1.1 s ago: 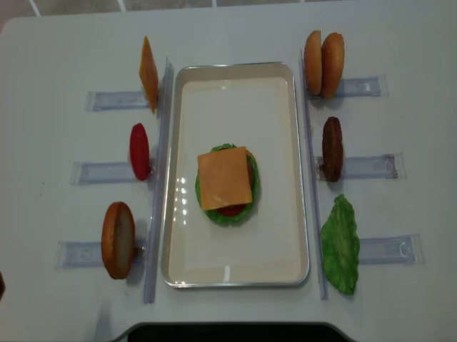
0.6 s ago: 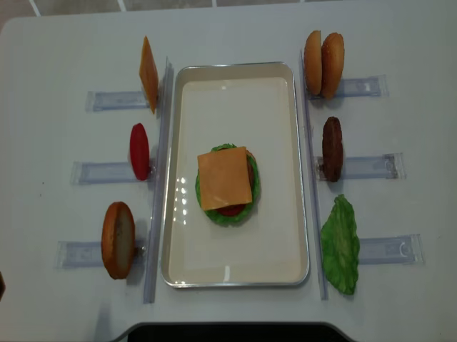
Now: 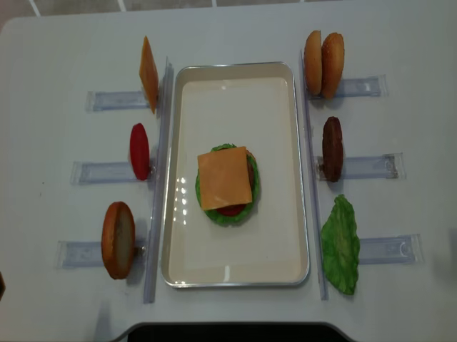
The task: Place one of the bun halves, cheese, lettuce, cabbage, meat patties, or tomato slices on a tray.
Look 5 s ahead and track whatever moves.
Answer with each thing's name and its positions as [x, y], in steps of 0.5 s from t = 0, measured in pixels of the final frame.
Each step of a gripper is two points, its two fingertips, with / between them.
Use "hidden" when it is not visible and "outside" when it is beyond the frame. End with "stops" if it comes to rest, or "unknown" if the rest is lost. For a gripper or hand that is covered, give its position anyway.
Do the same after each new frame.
sesame top bun: [313, 63] [313, 63] [313, 63] [313, 63] [313, 63] [314, 61] [312, 59] [283, 127] [223, 160] [223, 145] [224, 160]
right gripper: outside [434, 41]/[456, 37] [377, 32]/[404, 27] [332, 40]/[359, 35] [303, 55]/[329, 48] [300, 63]/[325, 55] [304, 59]/[322, 54] [273, 127]/[292, 122] [216, 158]/[238, 153] [219, 139]/[234, 143] [221, 153]/[233, 159]

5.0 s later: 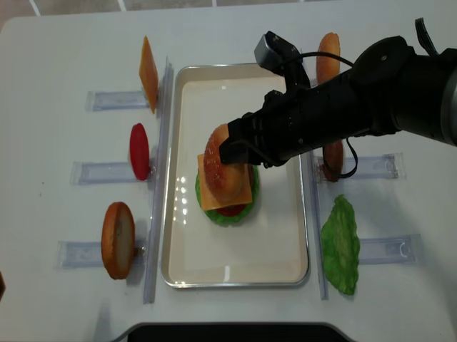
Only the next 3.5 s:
sesame top bun: [224, 162] [217, 173] [218, 172] [228, 177] stops
right gripper: [221, 155]/[233, 161] [213, 166]/[227, 171] [214, 163]/[231, 171] [247, 128]/[267, 127] [318, 57]/[353, 47] [407, 126]/[425, 118] outside outside

